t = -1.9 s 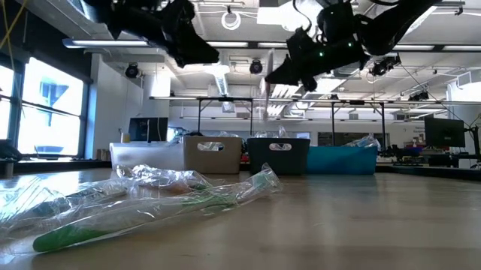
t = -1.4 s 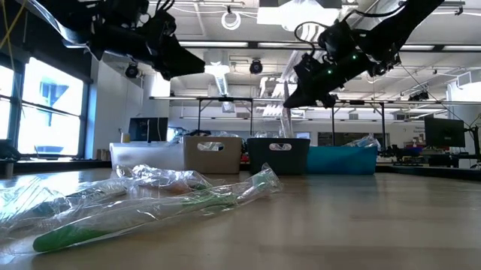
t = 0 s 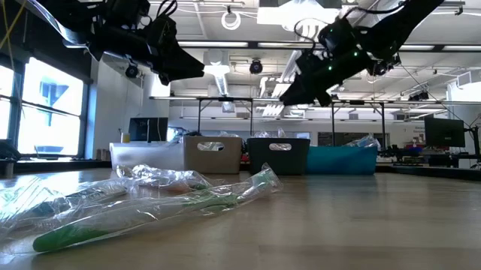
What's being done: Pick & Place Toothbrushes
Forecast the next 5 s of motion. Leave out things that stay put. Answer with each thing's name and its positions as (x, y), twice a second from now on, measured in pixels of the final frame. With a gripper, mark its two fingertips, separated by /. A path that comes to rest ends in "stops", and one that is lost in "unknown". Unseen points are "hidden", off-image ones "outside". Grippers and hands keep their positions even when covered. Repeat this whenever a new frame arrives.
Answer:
wrapped green toothbrush: (168, 178) (168, 178) (168, 178) (168, 178) (168, 178) (168, 178) (169, 178) (170, 178) (171, 177) (176, 176) (180, 172)
robot's left gripper: (204, 74)/(205, 68) (203, 78)/(204, 70) (202, 78)/(199, 70) (198, 69)/(192, 60) (186, 95)/(179, 91) (177, 127)/(169, 125) (165, 158)/(154, 156) (154, 180)/(142, 178) (154, 183)/(144, 181) (151, 183)/(149, 182) (149, 180)/(149, 180)
robot's right gripper: (280, 101)/(284, 104) (284, 54)/(283, 59) (283, 53)/(282, 57) (282, 48)/(280, 52) stops

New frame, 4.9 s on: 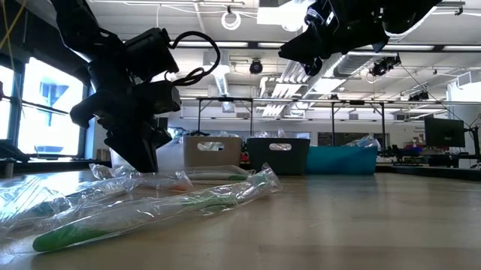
wrapped green toothbrush: (177, 175) (189, 164) (227, 116) (262, 40) (265, 30) (265, 25) (265, 25) (266, 24) (267, 24) (268, 25) (269, 30)
robot's left gripper: (149, 181)/(149, 181) (160, 162)/(160, 162) (204, 122)/(204, 122) (248, 52)/(248, 52) (253, 37)/(253, 37) (255, 31)/(255, 31) (255, 33)/(255, 33) (255, 33)/(255, 33) (255, 35)/(255, 34) (255, 42)/(255, 36) (248, 39)/(246, 33)
robot's right gripper: (281, 50)/(279, 54) (288, 44)/(286, 48) (316, 56)/(313, 61) (307, 45)/(304, 50) (288, 36)/(286, 44) (276, 12)/(273, 23) (267, 10)/(265, 17) (266, 13)/(266, 14) (266, 13)/(266, 15) (266, 15)/(266, 16) (267, 22)/(267, 23)

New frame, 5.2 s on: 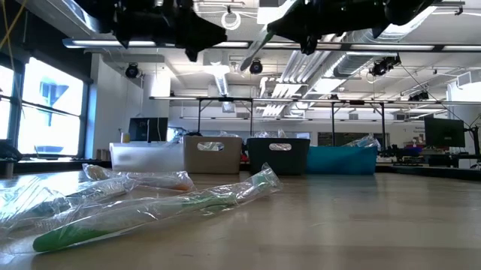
wrapped green toothbrush: (270, 33) (267, 25) (232, 45) (231, 67) (234, 94) (228, 108) (230, 115) (230, 118) (229, 120) hidden hidden
robot's left gripper: (229, 38)/(228, 32) (183, 36)/(181, 30) (142, 44)/(138, 38) (125, 42)/(119, 36) (125, 41)/(119, 35) (125, 41)/(119, 35) (125, 41)/(119, 35) (125, 41)/(119, 35) (125, 42)/(119, 35) (125, 43)/(119, 36) (124, 46)/(118, 39)
robot's right gripper: (268, 27)/(268, 29) (264, 22)/(264, 23) (231, 37)/(232, 39) (229, 58)/(230, 59) (234, 87)/(234, 88) (227, 108)/(227, 109) (228, 111)/(228, 112) (230, 117)/(232, 119) (225, 111)/(231, 116) (231, 106)/(235, 109) (223, 95)/(227, 99)

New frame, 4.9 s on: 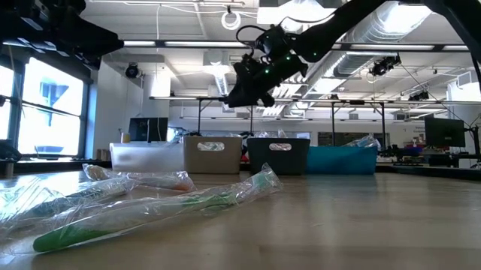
robot's left gripper: (124, 46)/(118, 39) (124, 45)/(119, 38) (124, 45)/(119, 38) (124, 45)/(118, 38) (124, 45)/(118, 38) (124, 45)/(118, 38) (125, 40)/(120, 33) (137, 54)/(135, 51) (140, 47)/(140, 47) (142, 62)/(142, 62) (153, 83)/(149, 82)
robot's right gripper: (226, 101)/(230, 104) (223, 57)/(225, 63) (236, 51)/(236, 52) (240, 60)/(240, 60) (277, 40)/(277, 40) (313, 34)/(313, 34) (325, 55)/(325, 55) stops

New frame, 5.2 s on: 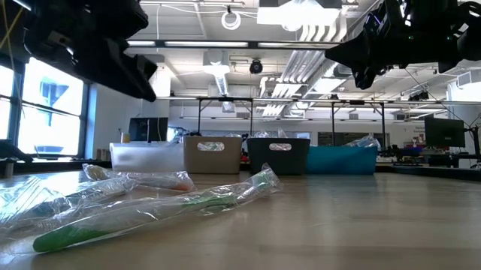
wrapped orange toothbrush: (140, 179) (140, 179) (140, 179) (137, 179) (138, 179) (141, 173) (146, 162) (179, 98) (215, 49) (234, 33) (253, 35)
robot's left gripper: (154, 98)/(143, 95) (137, 138)/(123, 134) (124, 174)/(109, 174) (120, 186)/(106, 186) (119, 187)/(105, 187) (115, 186)/(113, 186) (125, 160)/(125, 160) (160, 102)/(160, 102) (203, 61)/(203, 61) (223, 29)/(223, 29) (247, 41)/(247, 41)
robot's right gripper: (325, 53)/(325, 54) (325, 54)/(325, 54) (325, 56)/(325, 56) (325, 56)/(325, 56) (325, 56)/(325, 56) (325, 56)/(325, 56) (325, 56)/(325, 56) (326, 55)/(326, 55) (327, 53)/(327, 53) (326, 41)/(326, 42) (318, 46)/(318, 46)

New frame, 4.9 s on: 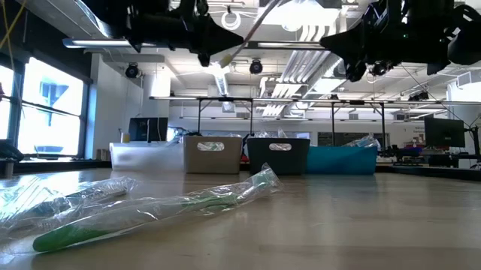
wrapped orange toothbrush: (250, 33) (263, 42) (267, 44) (268, 45) (268, 45) (269, 47) stops
robot's left gripper: (243, 41)/(243, 41) (256, 51)/(256, 51) (263, 51)/(263, 51) (263, 51)/(263, 51) (263, 52)/(263, 52) (263, 55)/(263, 55) (262, 55)/(262, 55) (262, 55)/(262, 55) (262, 58)/(263, 56) (261, 63)/(262, 58) (253, 63)/(254, 58)
robot's right gripper: (320, 41)/(320, 41) (308, 48)/(308, 48) (301, 59)/(301, 59) (297, 44)/(297, 52) (286, 30)/(287, 40) (267, 33)/(268, 42) (267, 36)/(268, 39) stops

